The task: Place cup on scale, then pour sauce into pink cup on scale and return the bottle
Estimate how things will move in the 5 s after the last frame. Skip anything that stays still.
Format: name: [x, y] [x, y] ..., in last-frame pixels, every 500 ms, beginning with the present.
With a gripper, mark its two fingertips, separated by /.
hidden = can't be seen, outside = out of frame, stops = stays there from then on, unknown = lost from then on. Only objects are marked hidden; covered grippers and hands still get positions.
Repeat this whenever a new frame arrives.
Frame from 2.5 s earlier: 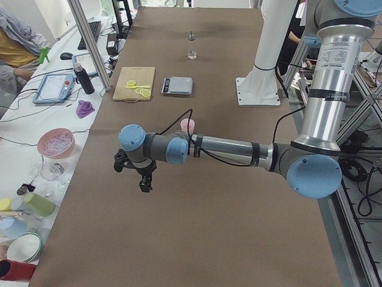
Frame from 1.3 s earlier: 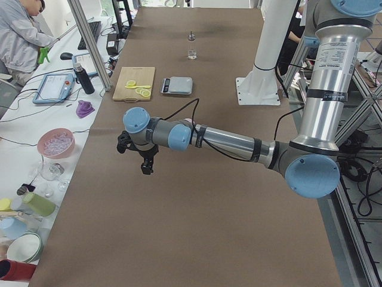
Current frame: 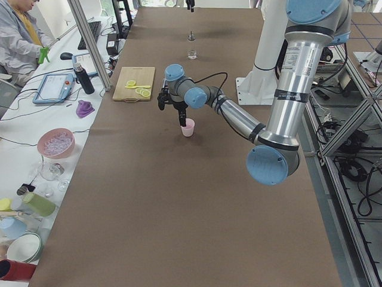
pink cup: [187, 127] [187, 127] [187, 127] [187, 126] [187, 123] [186, 103] [185, 84] [184, 80] [183, 78] stops
robot's left gripper: [184, 126]/[184, 113] [187, 130]/[187, 118] [186, 136]/[186, 124] [188, 135]/[188, 127] [188, 127]/[188, 126] [183, 104]/[183, 104] [185, 86]/[185, 86] [186, 79]/[186, 79] [185, 78]/[185, 77] [184, 79]/[184, 79] [182, 80]/[182, 80]
robot's right gripper: [193, 11]/[190, 9] [193, 12]/[190, 10] [194, 14]/[190, 11] [194, 14]/[191, 12] [194, 14]/[191, 12] [195, 18]/[192, 15] [195, 20]/[191, 17] [198, 23]/[192, 20] [201, 26]/[194, 23] [201, 28]/[193, 26] [201, 30]/[192, 29]

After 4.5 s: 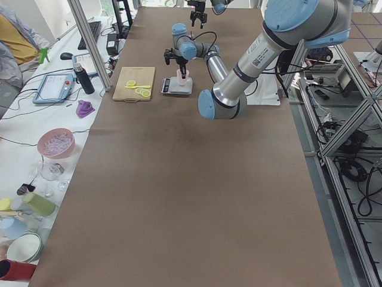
robot's left gripper: [184, 79]/[184, 79] [182, 80]/[182, 80] [180, 81]/[180, 80] [179, 82]/[178, 79] [176, 83]/[174, 73] [172, 85]/[170, 74] [166, 93]/[164, 81] [164, 95]/[163, 82] stops
robot's right gripper: [202, 28]/[194, 26] [201, 30]/[192, 29] [197, 32]/[188, 31] [197, 35]/[187, 33] [199, 38]/[189, 36] [200, 39]/[190, 38] [199, 41]/[190, 40] [198, 44]/[189, 42] [197, 47]/[189, 45] [194, 48]/[186, 45] [195, 51]/[187, 47]

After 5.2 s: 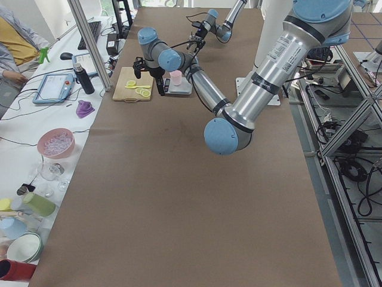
clear glass sauce bottle: [192, 47] [189, 47] [187, 47] [185, 47] [182, 47] [179, 47] [177, 48] [175, 49] [173, 50] [172, 50] [170, 51]
robot's right gripper: [195, 51]/[187, 48] [192, 53]/[186, 50] [189, 55]/[183, 52] [183, 57]/[178, 53] [180, 58]/[176, 53] [179, 58]/[175, 52] [178, 60]/[173, 54] [177, 62]/[173, 55] [177, 61]/[172, 54] stops

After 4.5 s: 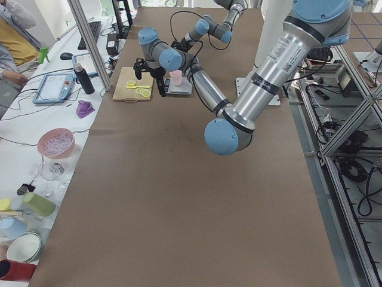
clear glass sauce bottle: [172, 50] [170, 51] [169, 51] [169, 51] [168, 51] [169, 51] [169, 51] [169, 51] [169, 51] [169, 46] [169, 41]
robot's right gripper: [177, 60]/[171, 54] [176, 59]/[170, 53] [175, 58]/[168, 51] [173, 57]/[166, 51] [172, 57]/[165, 52] [172, 54]/[164, 50] [172, 53]/[165, 49] [172, 52]/[165, 49] [172, 53]/[165, 49] [173, 53]/[166, 47] [172, 50]/[166, 43]

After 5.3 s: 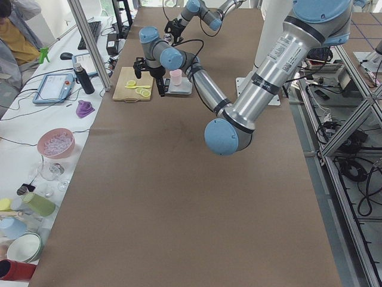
clear glass sauce bottle: [169, 38] [173, 27] [176, 19] [178, 18] [180, 18] [181, 17] [182, 17] [180, 19] [179, 21] [180, 24] [180, 26]
robot's right gripper: [171, 45]/[165, 39] [173, 32]/[168, 27] [176, 25]/[171, 21] [178, 23]/[173, 20] [178, 23]/[173, 20] [181, 23]/[176, 20] [182, 22]/[178, 19] [180, 21]/[176, 18] [178, 26]/[173, 24] [180, 31]/[175, 28] [181, 32]/[176, 30]

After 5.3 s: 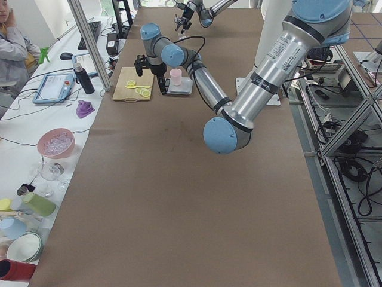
robot's left gripper: [164, 95]/[163, 82] [164, 95]/[163, 82] [164, 94]/[163, 82] [165, 94]/[163, 81] [165, 93]/[163, 81] [165, 94]/[163, 82] [165, 94]/[163, 82] [162, 97]/[161, 85] [153, 113]/[157, 101] [144, 144]/[152, 130] [149, 183]/[156, 165]
robot's right gripper: [182, 33]/[177, 30] [183, 34]/[178, 31] [184, 35]/[179, 32] [186, 34]/[179, 31] [190, 32]/[182, 29] [199, 28]/[192, 25] [195, 21]/[191, 18] [184, 15]/[183, 12] [180, 18]/[180, 14] [177, 13]/[176, 9] [176, 9]/[175, 5]

